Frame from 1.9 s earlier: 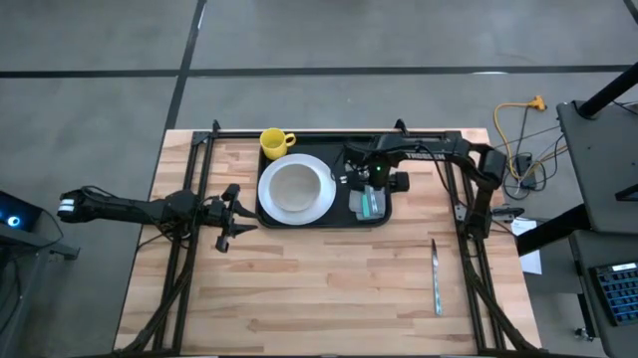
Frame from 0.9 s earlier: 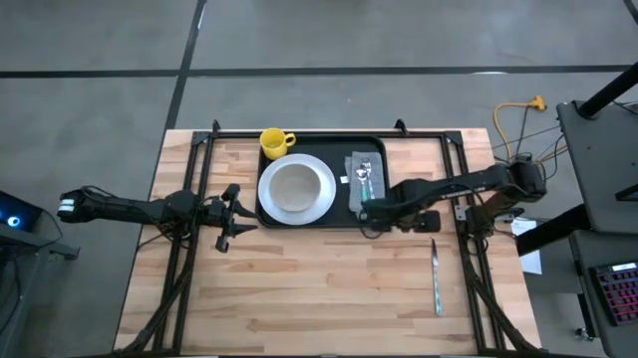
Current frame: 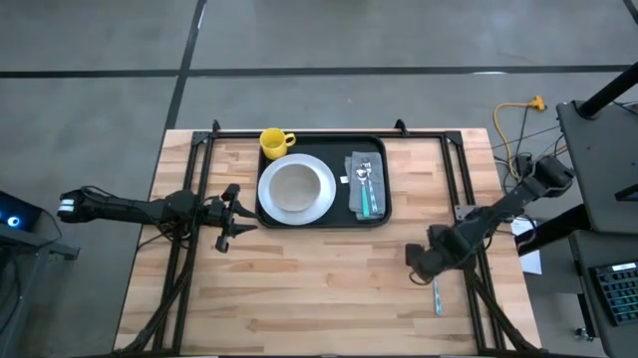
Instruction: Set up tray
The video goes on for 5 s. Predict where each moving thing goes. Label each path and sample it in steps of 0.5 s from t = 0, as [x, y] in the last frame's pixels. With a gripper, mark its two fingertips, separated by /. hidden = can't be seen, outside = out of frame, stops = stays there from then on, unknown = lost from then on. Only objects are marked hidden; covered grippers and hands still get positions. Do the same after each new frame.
silver table knife: [436, 277] [436, 277] [436, 277] [436, 277] [435, 277] [432, 274] [419, 254] [406, 234] [394, 216] [387, 200] [381, 188]
robot's right gripper: [422, 262]/[441, 264] [426, 278]/[445, 279] [424, 286]/[443, 287] [426, 286]/[442, 286] [430, 287]/[436, 287] [431, 286]/[431, 286] [421, 272]/[422, 272] [413, 253]/[413, 253] [392, 228]/[393, 228] [381, 208]/[382, 208] [379, 195]/[380, 195]

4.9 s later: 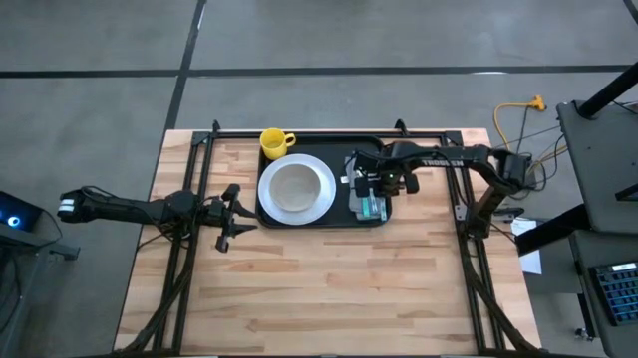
robot's right gripper: [380, 197]/[381, 197] [377, 191]/[378, 191] [376, 192]/[376, 192] [375, 192]/[376, 192] [375, 192]/[375, 192] [374, 192]/[375, 192] [375, 193]/[376, 193] [374, 193]/[379, 193] [372, 194]/[380, 194] [368, 194]/[375, 195] [366, 202]/[373, 203]

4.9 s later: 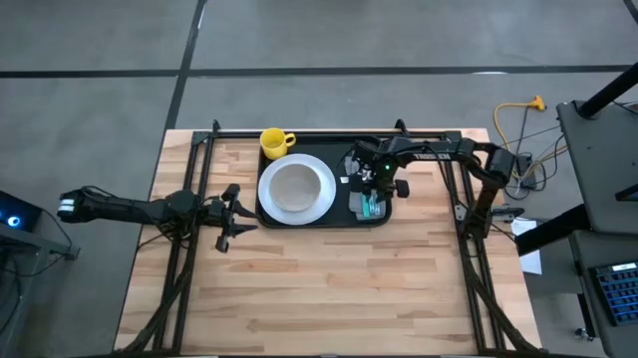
robot's right gripper: [366, 202]/[373, 203] [368, 203]/[375, 203] [375, 212]/[381, 211] [368, 205]/[372, 201] [359, 211]/[361, 206] [379, 249]/[377, 241] [418, 271]/[413, 264] [432, 264]/[427, 257] [436, 263]/[431, 256] [431, 268]/[427, 262] [430, 268]/[425, 262]

